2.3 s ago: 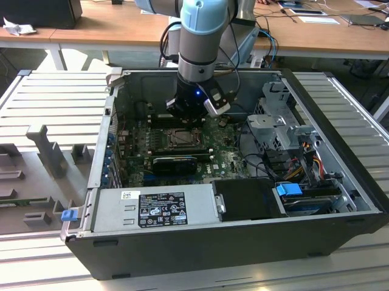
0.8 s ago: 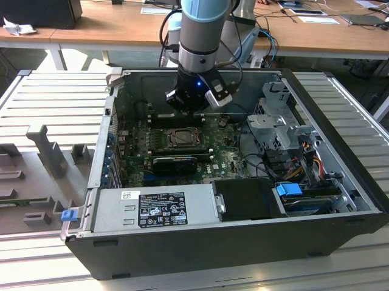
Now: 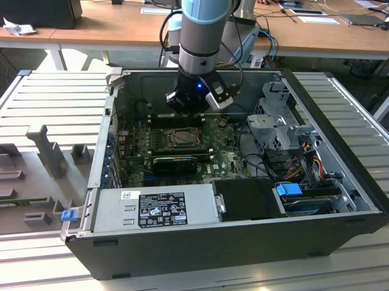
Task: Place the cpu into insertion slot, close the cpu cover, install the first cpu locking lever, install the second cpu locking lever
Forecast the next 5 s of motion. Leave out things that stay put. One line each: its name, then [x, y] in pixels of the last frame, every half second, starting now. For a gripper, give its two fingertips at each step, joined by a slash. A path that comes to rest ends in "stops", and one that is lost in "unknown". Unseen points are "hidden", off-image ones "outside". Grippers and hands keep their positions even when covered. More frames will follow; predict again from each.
gripper: [189, 123]/[189, 123] [189, 124]/[189, 124] [190, 126]/[190, 126] [190, 127]/[190, 127] [190, 124]/[190, 124] [191, 126]/[190, 126] [191, 127]/[190, 127] [191, 125]/[191, 125] [192, 120]/[191, 120] [192, 128]/[192, 128] [192, 133]/[192, 133]

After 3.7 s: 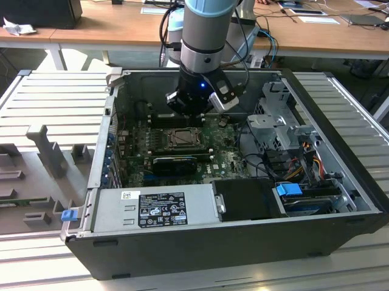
gripper: [191, 123]/[191, 123] [192, 123]/[192, 123] [192, 130]/[192, 130] [192, 134]/[192, 134] [193, 135]/[193, 135] [193, 138]/[193, 138] [188, 138]/[188, 138] [184, 141]/[184, 141] [179, 143]/[179, 143] [177, 146]/[177, 146] [173, 149]/[172, 149]

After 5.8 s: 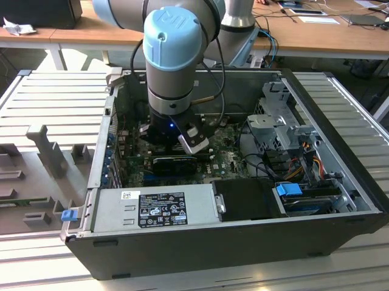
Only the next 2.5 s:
gripper: [168, 151]/[168, 151] [168, 149]/[168, 149] [167, 147]/[167, 147] [167, 147]/[167, 147] [167, 141]/[167, 141] [167, 139]/[167, 139]

